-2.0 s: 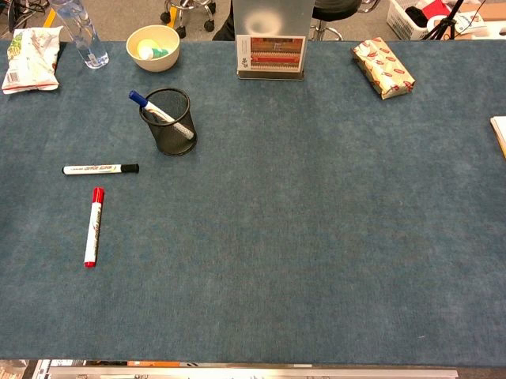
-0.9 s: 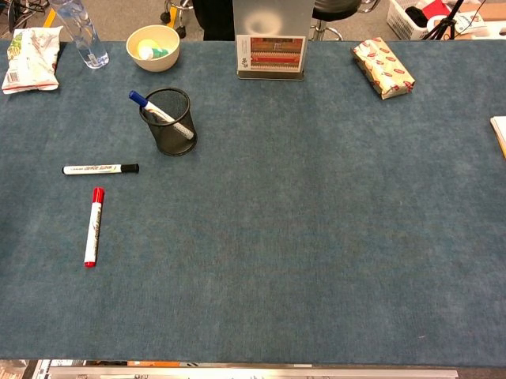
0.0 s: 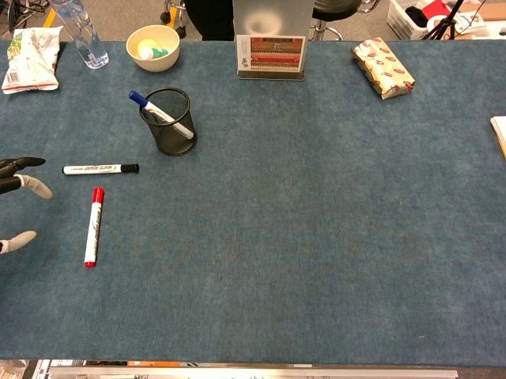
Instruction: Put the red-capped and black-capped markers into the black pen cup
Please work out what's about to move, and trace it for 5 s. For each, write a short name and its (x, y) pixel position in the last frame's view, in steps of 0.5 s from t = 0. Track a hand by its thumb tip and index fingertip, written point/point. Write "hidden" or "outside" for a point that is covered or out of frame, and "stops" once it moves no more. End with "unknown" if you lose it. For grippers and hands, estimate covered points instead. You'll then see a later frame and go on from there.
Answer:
red-capped marker: (94, 227) (94, 227) (94, 227) (96, 226) (99, 226) (105, 227) (105, 227) (105, 227) (105, 227) (118, 228) (129, 216)
five-fingered robot hand: (35, 233)/(51, 197) (65, 244)/(83, 178) (81, 249)/(105, 184) (87, 248)/(110, 184) (95, 249)/(119, 187) (104, 248)/(130, 182) (95, 243)/(123, 177) (93, 251)/(124, 187) (102, 257)/(135, 193) (135, 251)/(169, 191) (135, 243)/(171, 182)

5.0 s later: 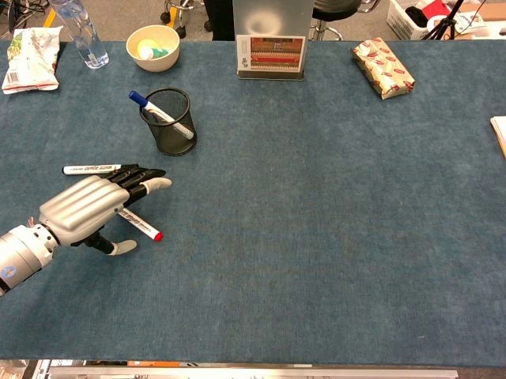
red-capped marker: (129, 216) (129, 216) (129, 216) (132, 212) (132, 211) (131, 212) (131, 212) (131, 212) (130, 213) (127, 212) (122, 196)
five-fingered robot hand: (135, 243)/(171, 182) (142, 246)/(177, 187) (147, 241)/(183, 183) (151, 229)/(184, 171) (148, 229)/(173, 190) (145, 233)/(163, 210) (146, 232)/(160, 215) (147, 229)/(157, 219) (150, 231)/(160, 220) (148, 230)/(155, 222) (143, 211)/(149, 202)

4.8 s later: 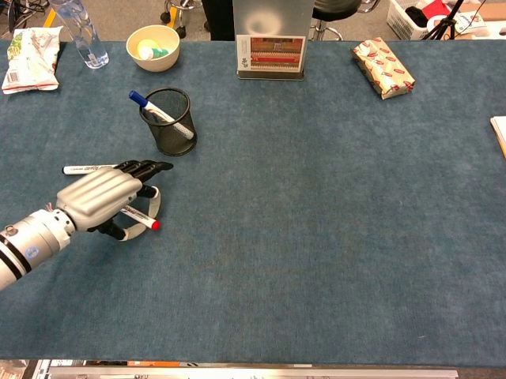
red-capped marker: (125, 208) (117, 176) (113, 145) (119, 110) (138, 92) (153, 92) (167, 94) (169, 83) (164, 78) (170, 99) (175, 116)
five-fingered robot hand: (145, 226)/(152, 217) (141, 189)/(145, 179) (137, 154)/(141, 142) (141, 114)/(142, 100) (155, 93)/(156, 78) (169, 91)/(169, 75) (182, 90)/(182, 75) (184, 76)/(183, 60) (175, 65)/(172, 48) (175, 73)/(168, 42) (168, 91)/(165, 54)

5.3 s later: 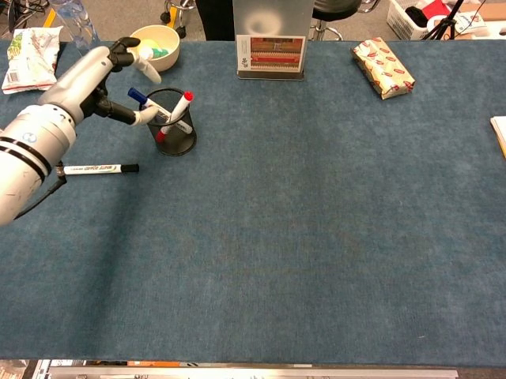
five-fingered robot hand: (157, 109)/(159, 81) (120, 142)/(127, 124) (110, 161)/(118, 144) (106, 169)/(114, 153) (107, 171)/(113, 157) (109, 173)/(115, 158) (108, 174)/(112, 160) (106, 175)/(110, 161) (105, 175)/(109, 162) (104, 176)/(106, 165) (103, 177)/(104, 167)

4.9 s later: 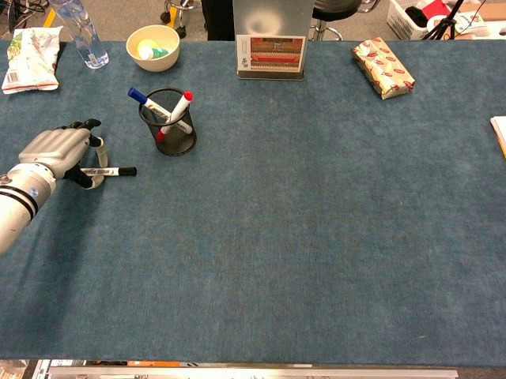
black-capped marker: (98, 171) (99, 172) (101, 169) (112, 130) (134, 88) (154, 73) (165, 75) (163, 80) (166, 88) (174, 122) (179, 119)
five-fingered robot hand: (103, 177)/(104, 167) (104, 178)/(105, 167) (106, 174)/(107, 163) (117, 135)/(118, 123) (137, 95)/(135, 81) (156, 80)/(153, 66) (168, 81)/(164, 68) (164, 87)/(162, 74) (168, 96)/(164, 83) (174, 109)/(164, 66) (156, 122)/(149, 69)

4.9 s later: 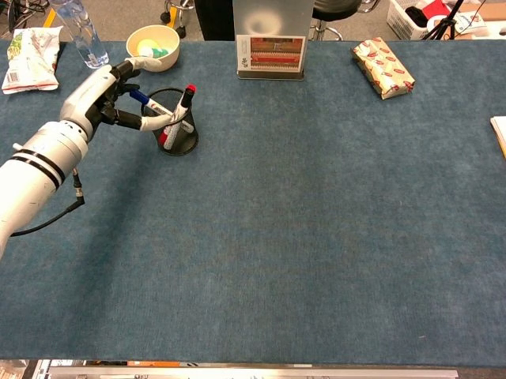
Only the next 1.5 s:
five-fingered robot hand: (172, 118)/(161, 64) (91, 139)/(98, 90) (42, 152)/(60, 106) outside

